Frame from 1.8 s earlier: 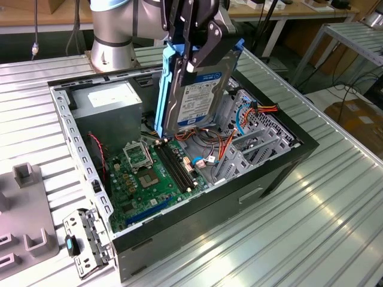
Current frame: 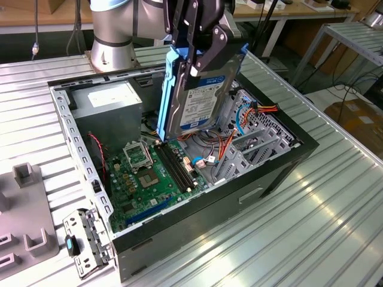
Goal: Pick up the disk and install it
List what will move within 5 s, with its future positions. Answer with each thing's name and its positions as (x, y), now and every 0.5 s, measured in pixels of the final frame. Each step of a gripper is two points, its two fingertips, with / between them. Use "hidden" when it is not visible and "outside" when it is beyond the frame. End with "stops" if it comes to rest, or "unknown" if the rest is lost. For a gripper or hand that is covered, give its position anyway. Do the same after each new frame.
hard drive in blue caddy: (199, 93) (200, 94) (201, 95) (201, 96) (202, 97) (202, 97) (204, 99) (206, 99) (209, 100) (213, 99) (217, 98)
gripper: (182, 75)/(192, 88) (183, 76)/(193, 89) (183, 77)/(194, 90) (185, 78)/(195, 91) (185, 79)/(196, 92) (186, 80)/(196, 93) (186, 80)/(196, 93) (188, 83)/(199, 96) (191, 83)/(202, 96) (195, 82)/(206, 95) (201, 81)/(211, 93)

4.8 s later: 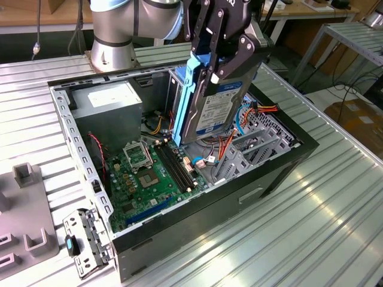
hard drive in blue caddy: (216, 98) (219, 97) (222, 97) (226, 96) (228, 95) (232, 95) (238, 95) (242, 96) (248, 98) (255, 99) (262, 100)
gripper: (199, 81)/(210, 94) (203, 80)/(214, 93) (207, 79)/(218, 92) (210, 79)/(220, 91) (212, 79)/(223, 91) (216, 78)/(227, 90) (223, 78)/(234, 89) (227, 78)/(238, 90) (234, 80)/(245, 91) (246, 81)/(258, 92) (255, 82)/(266, 93)

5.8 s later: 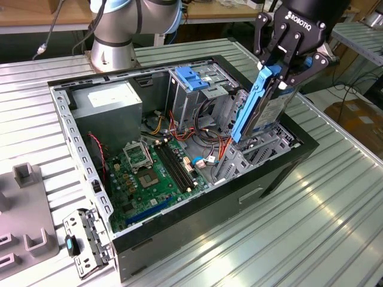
hard drive in blue caddy: (268, 103) (269, 106) (268, 108) (268, 109) (268, 112) (267, 114) (267, 114) (266, 115) (257, 133) (246, 155) (246, 155)
gripper: (262, 86)/(273, 96) (263, 90)/(274, 101) (262, 92)/(273, 102) (262, 92)/(273, 102) (261, 97)/(271, 107) (260, 98)/(271, 108) (259, 100)/(269, 110) stops

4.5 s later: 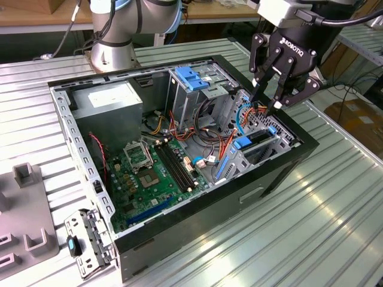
gripper: (257, 100)/(270, 113) (257, 100)/(270, 113) (257, 100)/(270, 113) (263, 105)/(268, 111) (265, 111)/(266, 112) (267, 114)/(267, 115) (267, 117)/(267, 118) stops

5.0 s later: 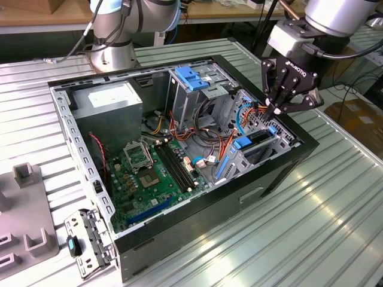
gripper: (269, 116)/(270, 117) (274, 114)/(275, 115) (277, 113)/(278, 114) (280, 112)/(281, 113) (281, 110)/(282, 110) (279, 107)/(280, 108) (279, 107)/(280, 108) (279, 108)/(279, 108) (281, 107)/(282, 108) stops

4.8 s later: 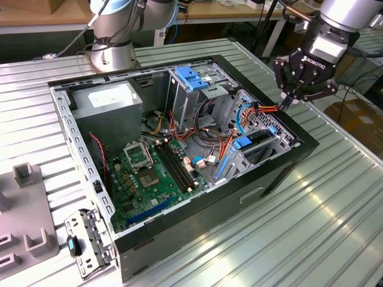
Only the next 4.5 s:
gripper: (284, 106)/(284, 106) (283, 106)/(283, 106) (281, 104)/(283, 105) (279, 103)/(286, 106) (277, 104)/(287, 108) (276, 105)/(286, 108) (274, 104)/(284, 107) (273, 104)/(283, 106) (274, 104)/(282, 106) (278, 103)/(281, 103)

